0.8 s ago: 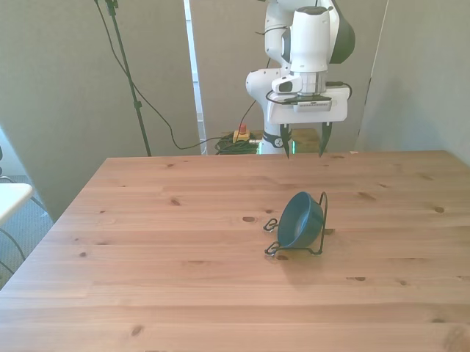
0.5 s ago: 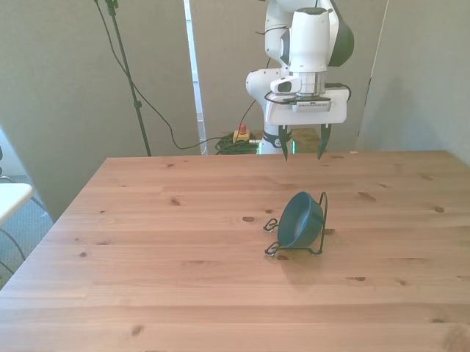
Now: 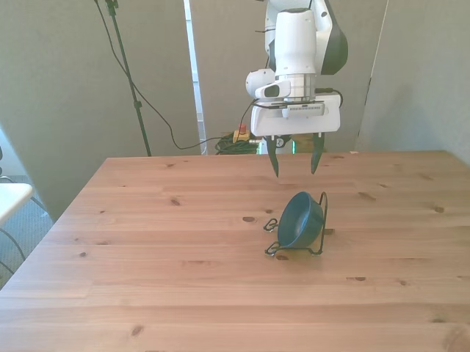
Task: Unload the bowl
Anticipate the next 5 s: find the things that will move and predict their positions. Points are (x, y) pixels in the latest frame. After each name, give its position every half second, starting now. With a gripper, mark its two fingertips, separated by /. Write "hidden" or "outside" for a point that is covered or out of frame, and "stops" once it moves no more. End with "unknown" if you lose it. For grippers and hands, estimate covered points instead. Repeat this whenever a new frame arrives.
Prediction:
blue bowl: (300, 221) (300, 221) (300, 221) (300, 221) (299, 221) (300, 221) (299, 208) (293, 175) (272, 160) (258, 177) (257, 182)
gripper: (279, 173)/(311, 170) (286, 185)/(319, 176) (295, 202)/(324, 186) (293, 209)/(320, 192) (296, 209)/(312, 197) (303, 204)/(307, 201) (312, 196)/(312, 196) (317, 161)/(317, 161) (294, 156)/(294, 156) (280, 175)/(280, 175) (278, 185)/(278, 185)

